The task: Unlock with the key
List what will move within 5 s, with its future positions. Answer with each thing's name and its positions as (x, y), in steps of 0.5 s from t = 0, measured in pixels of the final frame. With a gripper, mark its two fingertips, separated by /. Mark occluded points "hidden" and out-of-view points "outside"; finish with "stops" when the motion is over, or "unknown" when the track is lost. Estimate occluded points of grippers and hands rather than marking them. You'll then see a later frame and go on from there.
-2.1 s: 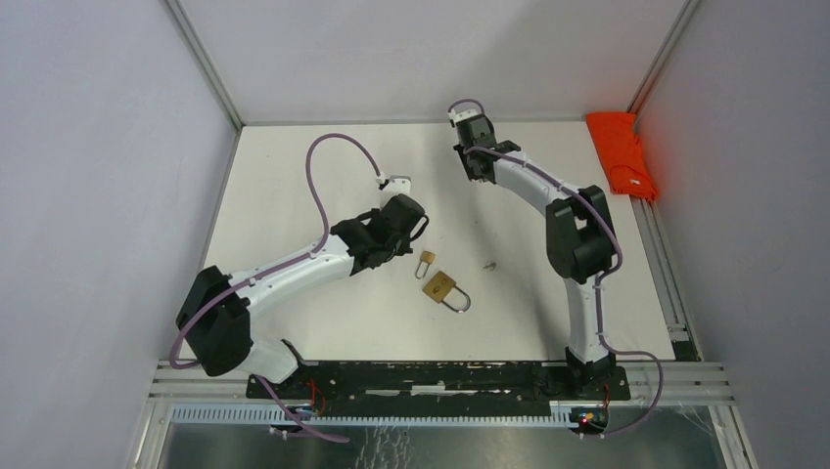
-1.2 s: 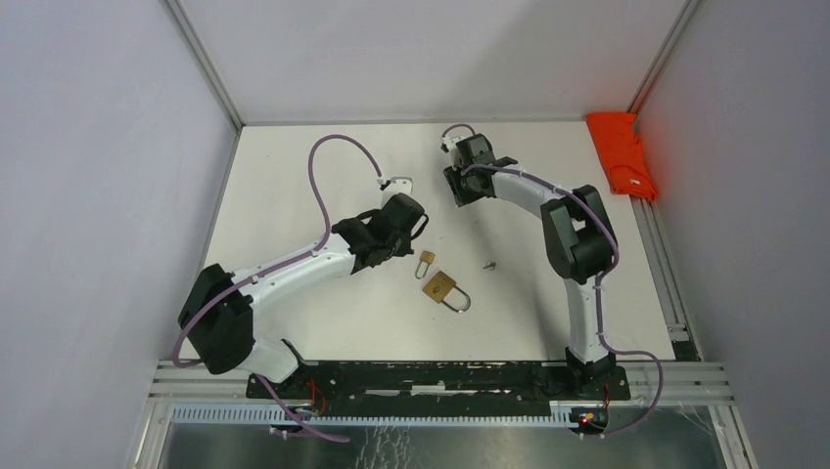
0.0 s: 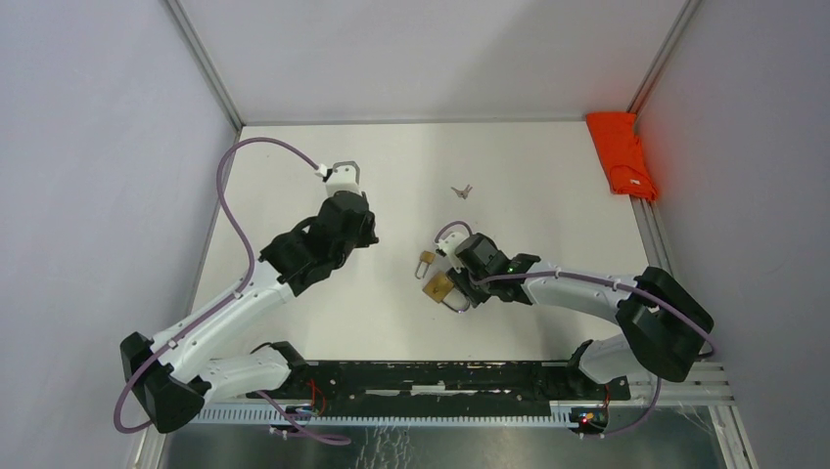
large brass padlock: (446, 291) (445, 291) (445, 291) (441, 294) (437, 295) (437, 295) hidden hidden (420, 320) (421, 330) (418, 332)
robot's right gripper: (466, 295)/(475, 286) (461, 292)/(463, 290) (461, 289)/(461, 289) (456, 288)/(456, 288) (443, 301)/(443, 301) (449, 298)/(454, 293) (436, 306)/(441, 299) (435, 307)/(435, 307) (410, 306)/(410, 306) (423, 299)/(428, 293) (446, 324)/(453, 316)

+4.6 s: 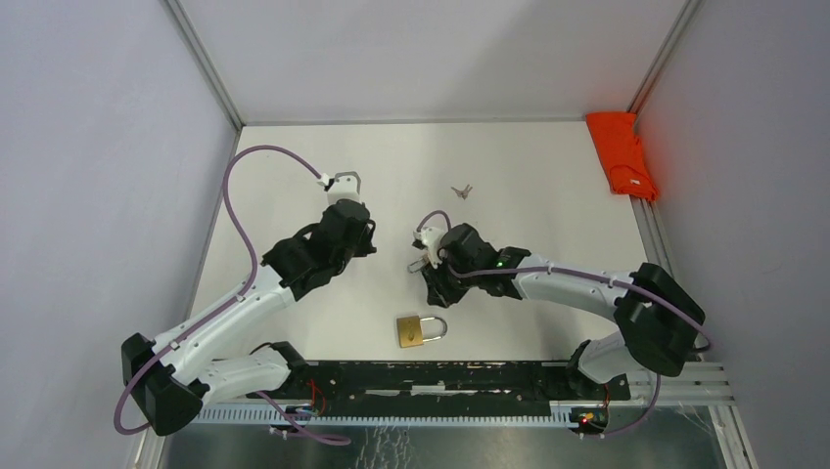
large brass padlock: (421, 330) (417, 332) (415, 333) (415, 333) (408, 331) (385, 305) (378, 260) (387, 234) stops
robot's left gripper: (365, 232)/(369, 232) (366, 237)/(370, 237) (364, 237)/(369, 236) (364, 235)/(369, 235) (350, 214)/(359, 212) (331, 196)/(341, 194) (332, 191)/(342, 188) (359, 196)/(360, 196) (380, 215)/(380, 215) stops
robot's right gripper: (429, 301)/(435, 295) (445, 323)/(451, 316) (437, 323)/(443, 316) (437, 329)/(443, 322) (431, 328)/(431, 328) (400, 300)/(400, 300) (394, 246)/(394, 246) (412, 221)/(412, 221) stops

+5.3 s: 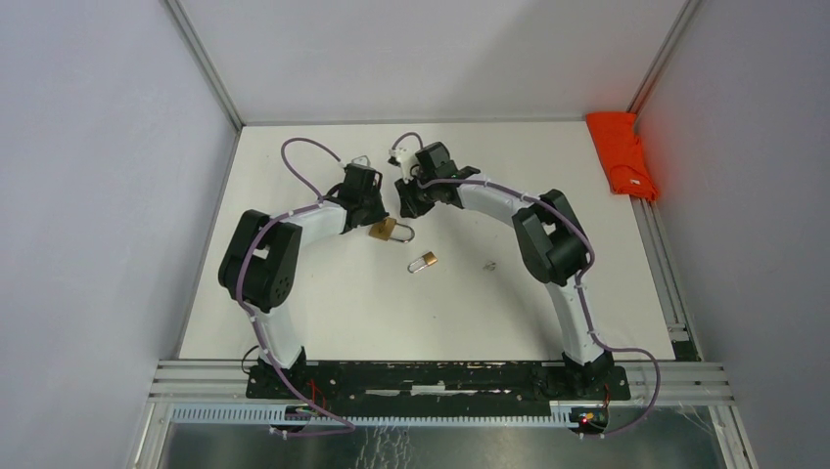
large brass padlock: (392, 231) (392, 235) (388, 240) (381, 246) (377, 249) (377, 251) stops
robot's left gripper: (384, 215)/(384, 215) (381, 218)/(381, 218) (378, 223)/(378, 223) (378, 224)/(378, 224) (371, 227)/(371, 227) (347, 238)/(347, 238) (351, 247)/(351, 247) (354, 249)/(354, 249) (355, 251)/(355, 251) (355, 249)/(355, 249) (353, 239)/(353, 239)
robot's right gripper: (403, 214)/(406, 211) (401, 230)/(405, 225) (406, 226)/(406, 226) (402, 237)/(402, 237) (396, 257)/(400, 252) (396, 258)/(400, 255) (393, 266)/(397, 264) (387, 265)/(391, 264) (385, 264)/(390, 260) (381, 267)/(382, 265) (383, 264)/(383, 264)

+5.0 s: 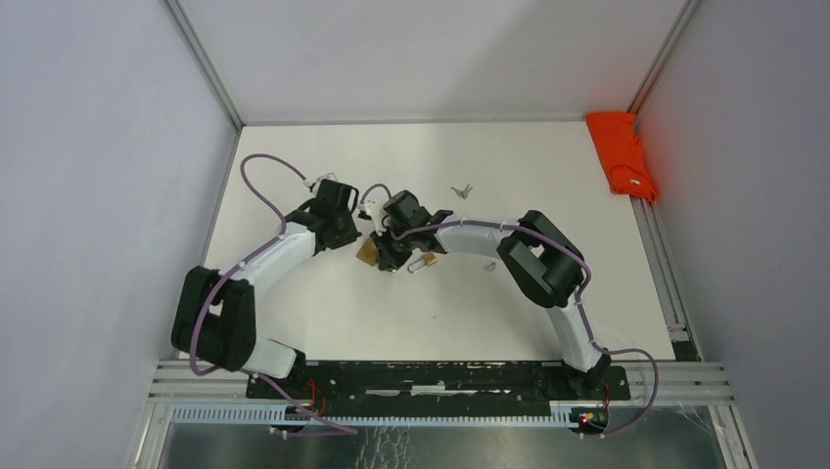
large brass padlock: (377, 257) (377, 259) (372, 269) (370, 273) (370, 273) (368, 277) (365, 278) (363, 275) (365, 265) (370, 257) (376, 247)
robot's left gripper: (352, 238)/(352, 238) (346, 229)/(346, 229) (355, 234)/(355, 234) (349, 251)/(349, 251) (346, 269)/(346, 269) (349, 276)/(349, 276) (349, 278)/(349, 278) (351, 277)/(351, 277) (357, 276)/(357, 276) (362, 269)/(362, 269) (357, 265)/(357, 265)
robot's right gripper: (383, 265)/(383, 265) (387, 256)/(387, 256) (379, 225)/(379, 225) (394, 270)/(400, 265) (393, 280)/(398, 274) (384, 291)/(386, 289) (374, 291)/(379, 289) (369, 284)/(376, 283) (364, 261)/(372, 259) (377, 263)/(378, 263) (386, 253)/(386, 253)

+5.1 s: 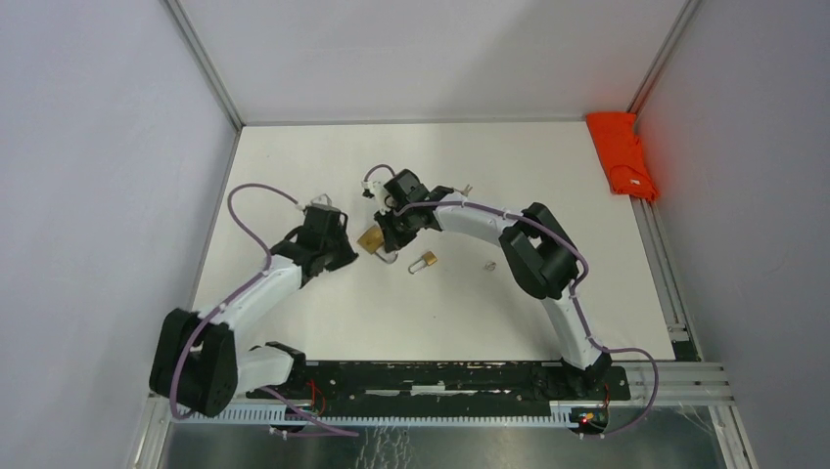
large brass padlock: (377, 245) (396, 228) (392, 235) (386, 243) (383, 249) hidden hidden hidden hidden (410, 180) (419, 186)
robot's left gripper: (354, 255)/(354, 255) (342, 223)/(342, 223) (319, 227)/(319, 227) (287, 207)/(287, 207) (287, 209)/(287, 209) (288, 209)/(288, 209) (289, 208)/(289, 208) (294, 204)/(294, 204) (308, 201)/(308, 201) (318, 196)/(318, 196) (327, 196)/(327, 196)
robot's right gripper: (390, 246)/(390, 246) (405, 226)/(405, 226) (397, 249)/(399, 244) (390, 265)/(395, 254) (369, 235)/(385, 211) (376, 244)/(393, 216) (382, 239)/(397, 218) (400, 220)/(400, 220) (405, 201)/(405, 201) (415, 187)/(415, 187) (433, 195)/(433, 195)

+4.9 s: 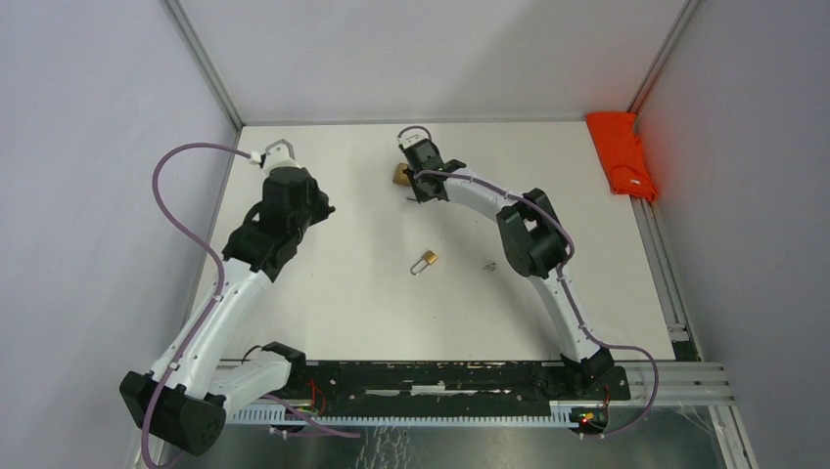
large brass padlock: (414, 183) (433, 196) (442, 202) stops
robot's left gripper: (326, 196)/(326, 196) (336, 194)/(336, 194) (349, 207)/(349, 207) (348, 208)/(348, 208) (366, 216)/(366, 216) (403, 252)/(407, 253) (416, 255)/(425, 258) (418, 256)/(428, 260) (424, 254)/(436, 259) (426, 256)/(436, 260) (434, 256)/(434, 256)
robot's right gripper: (428, 193)/(428, 193) (461, 207)/(462, 207) (451, 212)/(468, 202) (437, 264)/(450, 249) (445, 253)/(460, 239) (483, 250)/(502, 240) (495, 259)/(514, 251) (500, 255)/(520, 247) stops

